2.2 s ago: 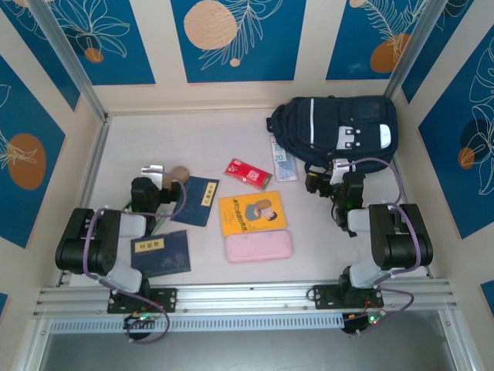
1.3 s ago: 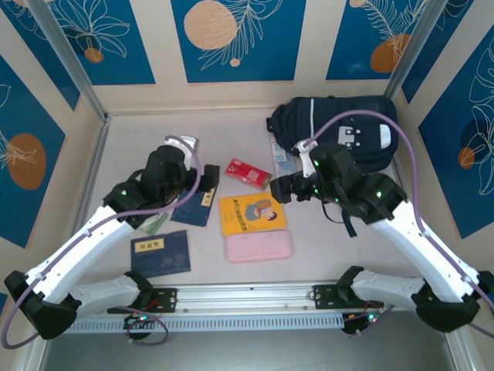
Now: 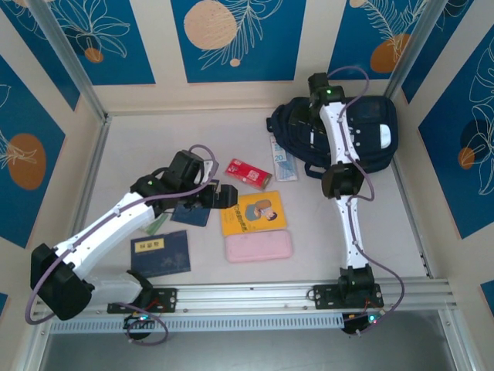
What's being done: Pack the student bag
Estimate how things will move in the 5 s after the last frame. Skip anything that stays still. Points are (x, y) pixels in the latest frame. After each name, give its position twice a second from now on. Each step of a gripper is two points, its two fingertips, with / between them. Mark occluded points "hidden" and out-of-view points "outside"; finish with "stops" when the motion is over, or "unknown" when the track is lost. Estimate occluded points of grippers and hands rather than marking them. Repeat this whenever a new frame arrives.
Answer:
navy blue backpack: (336, 134) (339, 137) (343, 140) (342, 152) (340, 158) (341, 158) (342, 158) (345, 160) (349, 178) (329, 190) (313, 191)
robot's left gripper: (210, 198)/(235, 198) (209, 207)/(233, 204) (207, 193)/(232, 193) (198, 195)/(222, 197) (199, 198)/(222, 199) (196, 208)/(220, 210) (193, 210)/(217, 212) (194, 210)/(218, 212) (193, 210)/(216, 211) (198, 214)/(220, 216) (248, 220)/(265, 233)
robot's right gripper: (296, 123)/(320, 129) (302, 133)/(303, 134) (319, 118)/(319, 118) (330, 97)/(330, 97) (296, 116)/(320, 122) (295, 140)/(319, 143) (304, 146)/(305, 147) (313, 136)/(314, 136) (322, 179)/(323, 179) (302, 173)/(302, 173) (293, 162)/(293, 162)

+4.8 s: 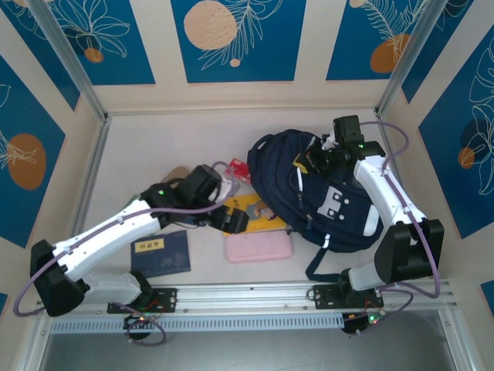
navy blue backpack: (317, 190) (307, 193) (306, 196) (304, 197) (304, 198) (304, 199) (306, 203) stops
robot's left gripper: (226, 217)/(245, 224) (265, 219)/(279, 238) (270, 226)/(277, 240) (269, 230)/(276, 247) (274, 231)/(280, 246) (276, 232)/(279, 238) (273, 232)/(274, 235) (274, 238)/(280, 250) (281, 241)/(287, 253) (284, 238)/(289, 247) (287, 243)/(287, 243)
robot's right gripper: (295, 164)/(295, 164) (286, 165)/(286, 165) (287, 168)/(287, 169) (285, 168)/(285, 168) (285, 169)/(285, 169) (285, 171)/(285, 172) (288, 177)/(288, 178) (288, 178)/(288, 178) stops

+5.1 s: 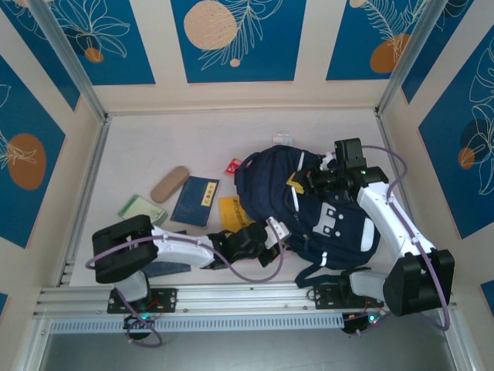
navy blue backpack: (306, 206) (310, 213) (311, 218) (304, 211) (294, 194) (289, 188) (289, 189) (291, 192) (292, 196) (290, 199) (289, 202)
robot's left gripper: (283, 242)/(283, 242) (269, 237)/(269, 237) (251, 231)/(251, 231) (241, 227)/(241, 227) (240, 236)/(240, 236) (223, 226)/(237, 241) (237, 223)/(250, 235) (240, 217)/(247, 223) (244, 218)/(244, 218) (238, 216)/(238, 216) (233, 224)/(233, 224)
robot's right gripper: (289, 183)/(289, 183) (290, 191)/(291, 192) (284, 201)/(285, 201) (282, 203)/(283, 202) (266, 189)/(267, 188) (273, 189)/(273, 189) (272, 186)/(273, 186) (272, 188)/(273, 188) (272, 189)/(272, 189) (269, 192)/(269, 192) (267, 200)/(268, 200)

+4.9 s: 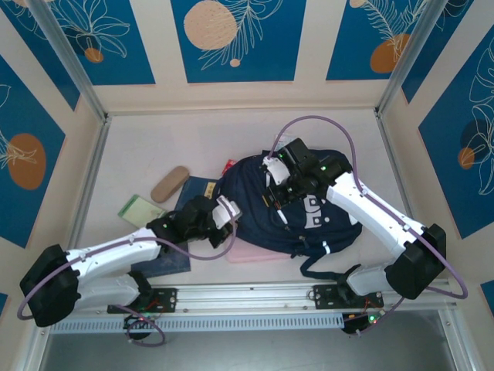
navy blue backpack: (289, 202) (289, 203) (291, 203) (292, 204) (291, 202) (286, 192) (287, 188) (295, 190) stops
clear ruler set packet: (282, 155) (282, 155) (282, 155) (282, 155) (277, 155) (262, 152) (255, 152) (254, 152) stops
robot's left gripper: (234, 223)/(234, 223) (227, 225)/(227, 225) (220, 209)/(220, 209) (224, 210)/(224, 210) (226, 210)/(226, 210) (229, 218)/(229, 218) (244, 224)/(244, 224) (266, 221)/(266, 221) (266, 230)/(266, 230) (249, 222)/(249, 222) (233, 212)/(233, 212)
robot's right gripper: (267, 200)/(267, 200) (266, 205)/(266, 204) (262, 211)/(266, 204) (288, 192)/(290, 192) (319, 241)/(320, 241) (323, 206)/(328, 209) (310, 187)/(328, 209) (301, 220)/(308, 247) (306, 228)/(306, 228) (307, 225)/(307, 225) (303, 219)/(303, 219)

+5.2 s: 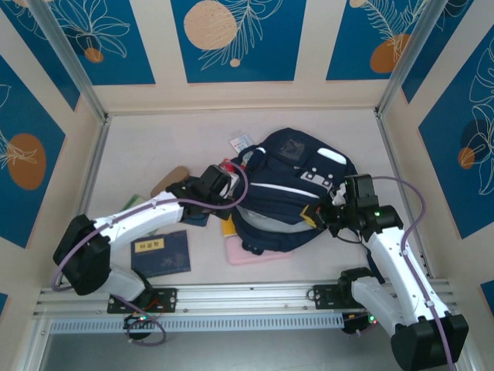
navy blue backpack: (294, 191) (292, 192) (289, 193) (286, 194) (286, 194) (287, 191) (295, 181) (306, 184) (309, 189) (310, 193) (310, 194)
clear ruler set packet: (250, 152) (250, 152) (249, 152) (248, 153) (248, 153) (248, 153) (255, 147) (283, 140) (291, 139) (294, 139) (295, 138)
robot's left gripper: (229, 205)/(229, 205) (232, 185)/(232, 185) (245, 174)/(245, 174) (220, 158)/(231, 158) (195, 190)/(208, 188) (184, 211)/(197, 208) (179, 216)/(194, 213) (173, 206)/(197, 203) (152, 180)/(178, 173) (166, 179)/(189, 170) (169, 191)/(188, 184)
robot's right gripper: (302, 215)/(303, 216) (300, 208)/(301, 209) (299, 214)/(299, 214) (275, 223)/(289, 231) (264, 224)/(284, 207) (261, 218)/(271, 202) (273, 191)/(274, 190) (293, 175)/(293, 175) (294, 179)/(295, 179) (295, 185)/(296, 186) (295, 185)/(296, 186)

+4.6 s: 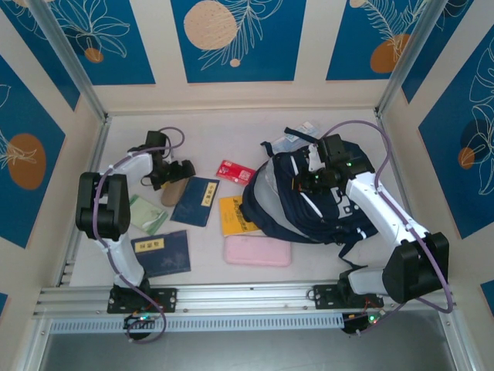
navy blue backpack: (310, 194) (310, 194) (308, 194) (302, 193) (297, 189) (299, 189) (310, 188) (332, 181) (344, 178) stops
brown glasses case: (175, 186) (176, 187) (173, 184) (208, 176) hidden hidden hidden hidden hidden hidden hidden
robot's left gripper: (168, 184)/(191, 175) (170, 192)/(185, 187) (168, 189)/(180, 186) (200, 175)/(212, 172) (259, 187)/(269, 183) (300, 189)/(318, 179) (272, 179)/(294, 174) (221, 183)/(247, 180) (213, 187)/(239, 183) (208, 177)/(231, 172) (209, 200)/(231, 193)
robot's right gripper: (295, 186)/(296, 186) (295, 185)/(296, 186) (295, 180)/(296, 180) (291, 173)/(292, 173) (292, 156)/(292, 156) (296, 152)/(296, 153) (313, 149)/(314, 149) (329, 143)/(330, 143) (325, 145)/(337, 145) (282, 144)/(293, 146) (263, 169)/(272, 176)

